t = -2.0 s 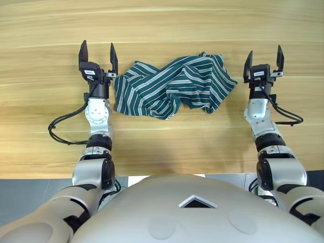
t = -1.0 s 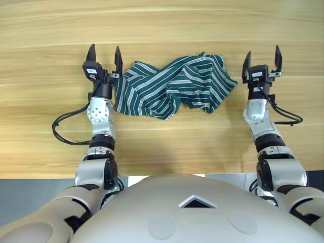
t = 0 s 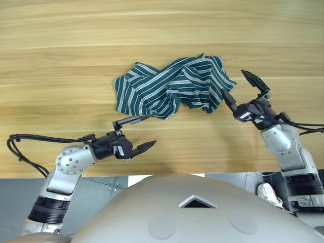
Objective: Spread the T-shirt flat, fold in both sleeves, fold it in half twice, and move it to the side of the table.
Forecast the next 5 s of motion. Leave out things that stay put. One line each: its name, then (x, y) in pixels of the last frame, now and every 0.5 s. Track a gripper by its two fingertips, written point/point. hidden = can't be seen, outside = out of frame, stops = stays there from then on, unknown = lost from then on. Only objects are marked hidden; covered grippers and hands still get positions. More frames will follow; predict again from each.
green striped T-shirt: (174, 86) (174, 86) (174, 86) (174, 86) (174, 86) (175, 84) (181, 76) (187, 68) hidden (170, 65) (170, 66)
left gripper: (149, 116)/(156, 141) (152, 105)/(157, 125) (150, 104)/(154, 118) (153, 108)/(155, 115) (155, 110)/(156, 113) (151, 102)/(152, 104) (132, 64)/(133, 65) (112, 25)/(115, 27) outside (127, 102)/(128, 105) (127, 102)/(128, 113)
right gripper: (222, 89)/(241, 70) (207, 102)/(220, 83) (211, 104)/(225, 85) (207, 108)/(220, 90) (203, 111)/(212, 96) (211, 102)/(215, 97) (235, 62)/(238, 58) (259, 22)/(262, 19) outside (228, 100)/(229, 98) (220, 109)/(225, 102)

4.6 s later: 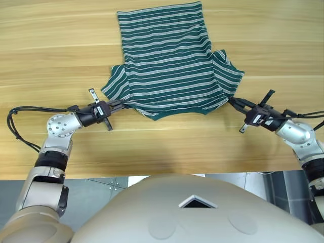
green striped T-shirt: (170, 65) (170, 66) (170, 69) (169, 75) (164, 81) (159, 86) (162, 85) (165, 84) stops
left gripper: (127, 102)/(128, 105) (127, 98)/(130, 110) (134, 85)/(144, 101) (152, 97)/(157, 110) (126, 70)/(137, 86) (100, 42)/(117, 62) (101, 58)/(113, 76) (102, 73)/(110, 90) (102, 85)/(107, 101) (97, 80)/(103, 99) (98, 90)/(99, 92)
right gripper: (228, 100)/(229, 98) (220, 110)/(225, 101) (215, 111)/(223, 98) (202, 99)/(208, 86) (199, 74)/(205, 61) (195, 50)/(201, 36) (218, 43)/(230, 30) (240, 36)/(258, 23) (258, 32)/(280, 18) (256, 35)/(277, 22) (256, 37)/(276, 24)

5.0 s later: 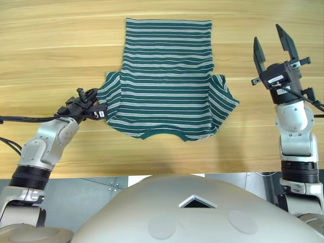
left gripper: (98, 90)/(99, 92) (103, 88)/(104, 91) (108, 80)/(109, 82) (135, 81)/(136, 83) (140, 89)/(144, 100) (123, 52)/(135, 67) (119, 42)/(134, 59) (128, 51)/(141, 66) (127, 53)/(141, 68) (126, 54)/(141, 69) (127, 58)/(140, 73)
right gripper: (256, 37)/(276, 24) (253, 42)/(273, 29) (251, 44)/(270, 31) (244, 50)/(262, 37) (239, 51)/(257, 39) (246, 112)/(253, 101) (240, 104)/(244, 94) (235, 101)/(237, 95) (233, 95)/(234, 92) (215, 94)/(216, 91) (205, 93)/(206, 90)

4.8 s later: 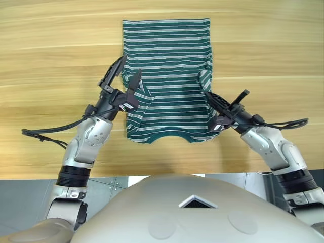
left gripper: (126, 55)/(140, 69) (129, 64)/(141, 78) (133, 73)/(141, 86) (136, 83)/(142, 95) (119, 105)/(126, 118) (125, 121)/(128, 135) (136, 125)/(136, 134) (135, 131)/(136, 134) (133, 132)/(134, 134) (130, 119)/(131, 122) (127, 85)/(128, 87)
right gripper: (204, 94)/(205, 91) (206, 93)/(208, 88) (209, 92)/(211, 84) (211, 91)/(215, 80) (224, 110)/(229, 100) (228, 130)/(232, 121) (223, 131)/(225, 120) (219, 128)/(220, 120) (218, 125)/(219, 122) (222, 117)/(222, 114) (222, 78)/(224, 75)

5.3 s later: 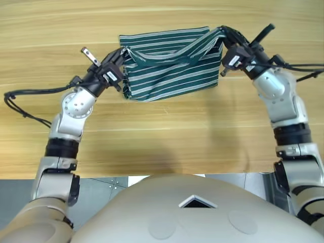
green striped T-shirt: (172, 64) (170, 60) (167, 58) (173, 70) (188, 96) (192, 102) (168, 93) (166, 97) stops
left gripper: (125, 48)/(127, 50) (124, 31)/(126, 34) (109, 15)/(118, 23) (107, 6)/(121, 20) (133, 17)/(145, 34) (200, 61)/(197, 78) (152, 65)/(157, 79) (100, 57)/(117, 74) (120, 92)/(129, 109) (141, 128)/(141, 144) (140, 131)/(139, 138)
right gripper: (220, 29)/(222, 26) (212, 24)/(214, 19) (182, 39)/(186, 29) (174, 64)/(180, 48) (207, 90)/(216, 71) (235, 15)/(267, 0) (220, 43)/(245, 22) (219, 102)/(227, 87) (213, 119)/(216, 106) (207, 137)/(205, 124) (202, 139)/(199, 125)

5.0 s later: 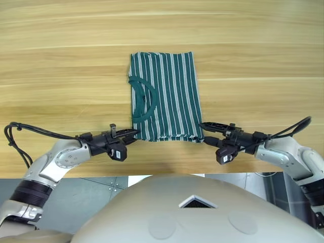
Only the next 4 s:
green striped T-shirt: (166, 97) (166, 97) (166, 97) (166, 90) (166, 76) (169, 72) (171, 66) (179, 62) (186, 59)
left gripper: (140, 131)/(139, 138) (140, 132)/(140, 134) (139, 128)/(139, 131) (138, 101)/(139, 105) (130, 61)/(132, 64) (135, 51)/(142, 65) (115, 34)/(135, 53) (70, 39)/(97, 45) (39, 46)/(70, 42)
right gripper: (202, 139)/(199, 125) (198, 135)/(197, 132) (201, 130)/(200, 127) (203, 103)/(203, 100) (197, 55)/(198, 51) (195, 47)/(201, 32) (187, 48)/(196, 29) (179, 51)/(188, 35) (174, 54)/(183, 41)

